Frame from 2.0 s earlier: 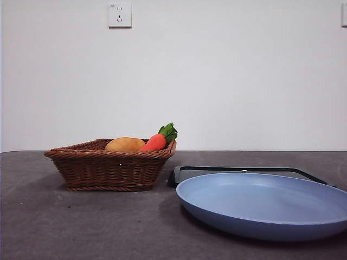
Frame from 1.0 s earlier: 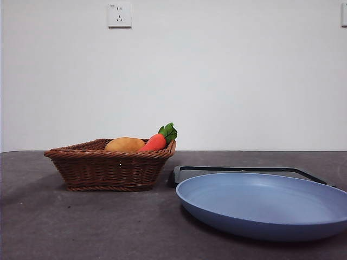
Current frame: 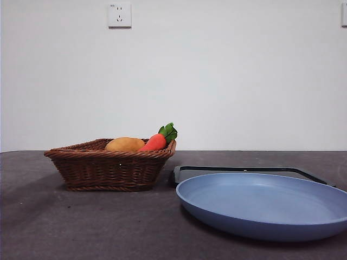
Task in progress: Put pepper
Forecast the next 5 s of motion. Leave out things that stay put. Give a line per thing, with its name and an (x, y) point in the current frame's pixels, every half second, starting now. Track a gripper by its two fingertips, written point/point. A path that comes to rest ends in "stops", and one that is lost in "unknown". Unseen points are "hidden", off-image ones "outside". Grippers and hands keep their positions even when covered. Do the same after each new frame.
blue plate: (267, 206) (267, 206) (267, 206) (266, 203) (280, 134) (294, 90) (297, 82) (296, 86) (276, 104) (241, 128) (239, 130)
green pepper: hidden hidden hidden hidden hidden hidden hidden hidden (156, 103) (209, 97) (214, 119)
left gripper: outside outside outside outside (35, 36)/(62, 9) (78, 116)/(115, 106) (91, 158)/(124, 155) (107, 148)/(125, 144) (142, 106)/(160, 101) (189, 100)/(213, 101) (189, 119)/(217, 121)
right gripper: outside (336, 116)/(346, 118) (312, 188)/(344, 192) (322, 195)/(328, 198) (336, 123)/(342, 127) outside outside outside outside (299, 128)/(305, 132) (300, 128)/(306, 132)

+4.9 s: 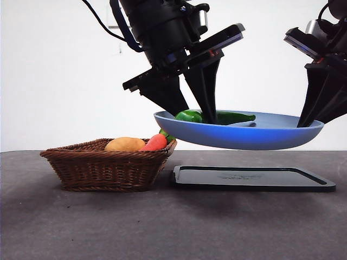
blue plate: (239, 129) (240, 132) (250, 136) (250, 158) (247, 170) stops
green pepper: (214, 118) (215, 120) (233, 128) (237, 151) (236, 164) stops
left gripper: (189, 119)/(212, 122) (188, 120)/(230, 118) outside outside outside outside outside outside outside outside outside
right gripper: (299, 128)/(305, 132) (303, 129)/(309, 132) (304, 135)/(309, 139) (298, 158)/(303, 161) (295, 140)/(308, 145) outside outside outside outside outside outside

